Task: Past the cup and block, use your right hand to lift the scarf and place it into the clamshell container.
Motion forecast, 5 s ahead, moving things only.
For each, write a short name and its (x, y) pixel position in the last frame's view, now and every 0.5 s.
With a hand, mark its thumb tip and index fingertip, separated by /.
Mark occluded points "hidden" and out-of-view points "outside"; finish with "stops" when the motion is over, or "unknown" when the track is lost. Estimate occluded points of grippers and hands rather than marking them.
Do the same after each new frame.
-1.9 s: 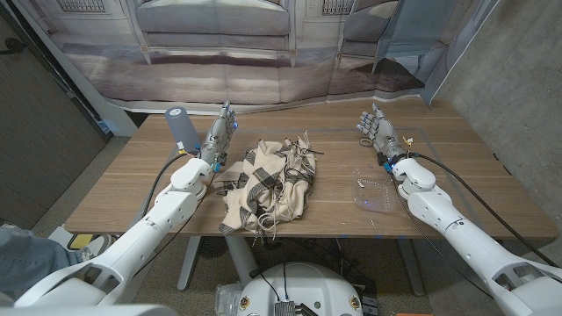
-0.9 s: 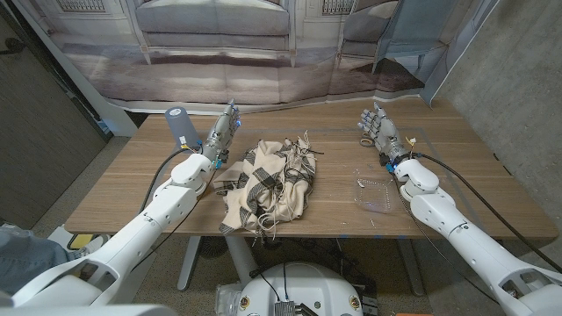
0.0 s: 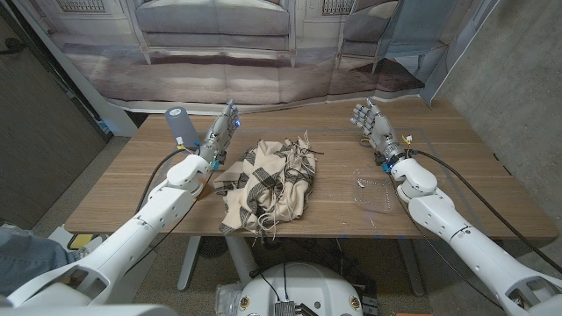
left hand: (232, 100)/(235, 108) (231, 101)/(234, 108) (230, 101)/(234, 108) (231, 101)/(235, 108) (232, 102)/(235, 109) (231, 103)/(234, 110) (228, 104)/(231, 111) (225, 104)/(228, 110) (224, 104)/(227, 111) (221, 103)/(225, 110) (220, 101)/(224, 108)
right hand: (368, 99)/(357, 105) (365, 100)/(354, 105) (362, 100)/(351, 104) (359, 101)/(348, 104) (357, 101)/(345, 104) (353, 101)/(341, 104) (348, 102)/(335, 105) (342, 104)/(331, 105) (335, 106)/(324, 106) (326, 109)/(316, 108) (320, 112)/(311, 109)

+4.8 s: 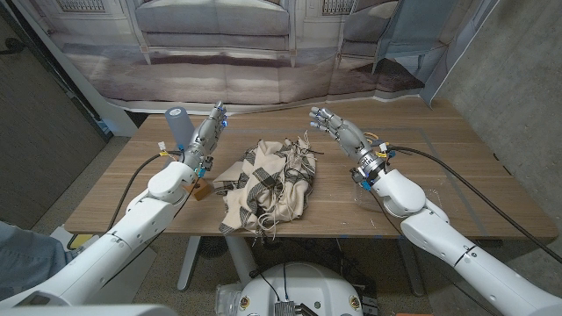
right hand: (322, 111)/(313, 109) (316, 113)/(309, 110) (312, 116)/(306, 111) (307, 118)/(303, 112) (306, 121)/(301, 112) (303, 123)/(299, 112) (299, 126)/(295, 113) (294, 130)/(291, 115) (289, 134)/(287, 117) (285, 139)/(283, 118) (282, 144)/(279, 118)

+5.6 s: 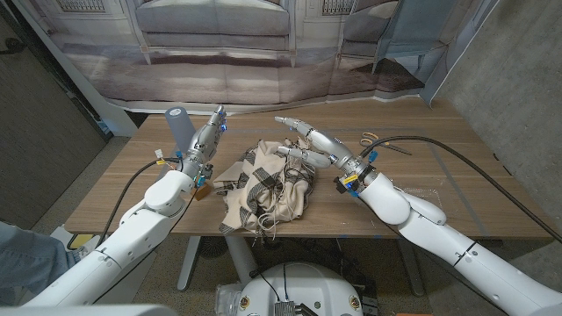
right hand: (278, 149)/(275, 118) (273, 155)/(271, 121) (269, 160)/(267, 124) (265, 166)/(263, 127) (262, 171)/(259, 130) (258, 178)/(255, 135) (258, 184)/(252, 141) (260, 187)/(251, 147) (261, 191)/(251, 152) (262, 194)/(251, 156) (262, 198)/(253, 160)

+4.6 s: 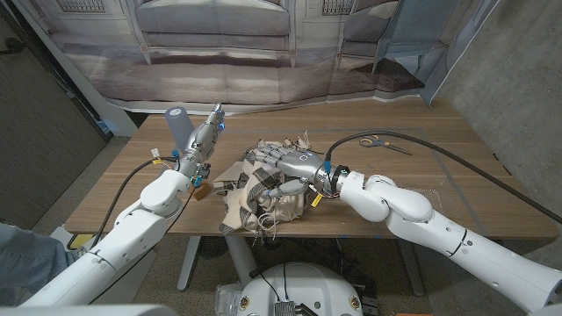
right hand: (262, 195)/(251, 156) (262, 199)/(253, 161) (262, 203)/(254, 164) (261, 205)/(254, 167) (261, 205)/(254, 168) (264, 205)/(255, 169) (272, 205)/(259, 172) (275, 204)/(263, 174) (278, 203)/(267, 176) (280, 200)/(269, 178) (281, 196)/(271, 177)

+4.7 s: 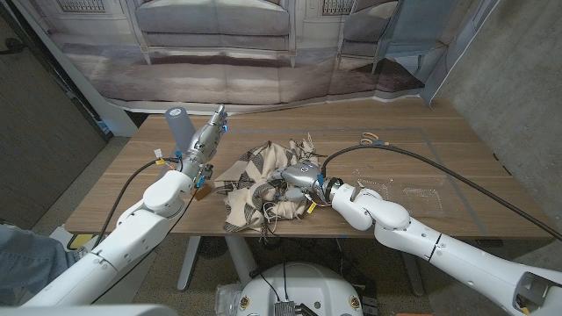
beige plaid scarf: (270, 185) (270, 186) (270, 186) (270, 185) (269, 184) (269, 182) (268, 180) (267, 176) (267, 173) (267, 168) (267, 163)
right hand: (280, 198)/(270, 178) (282, 195)/(271, 177) (283, 192)/(273, 176) (285, 186)/(274, 171) (286, 181)/(275, 165) (286, 175)/(275, 159) (286, 170)/(274, 153) (284, 163)/(272, 147) (284, 157)/(271, 139) (284, 150)/(271, 131) (285, 141)/(271, 122)

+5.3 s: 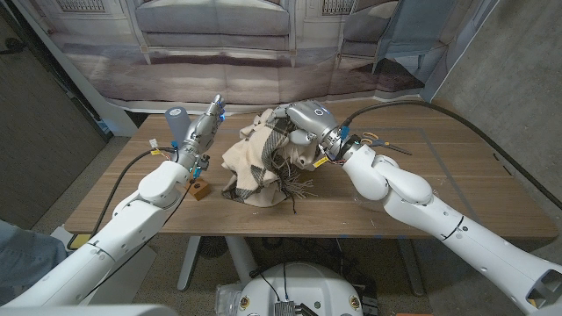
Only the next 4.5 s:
beige plaid scarf: (267, 160) (267, 154) (268, 148) (270, 138) (275, 127) (282, 116) (299, 107) (310, 101) (318, 95) (323, 90)
left hand: (219, 95)/(224, 102) (219, 95)/(224, 101) (219, 95)/(224, 101) (220, 95)/(224, 101) (221, 94)/(225, 100) (223, 92)/(228, 99) (226, 92)/(230, 98) (229, 92)/(233, 98) stops
right hand: (285, 136)/(271, 117) (287, 126)/(271, 107) (288, 117)/(271, 97) (291, 105)/(272, 85) (299, 94)/(280, 73) (310, 84)/(292, 60) (329, 76)/(310, 51) (341, 68)/(322, 43) (350, 61)/(331, 36) (357, 56)/(338, 30)

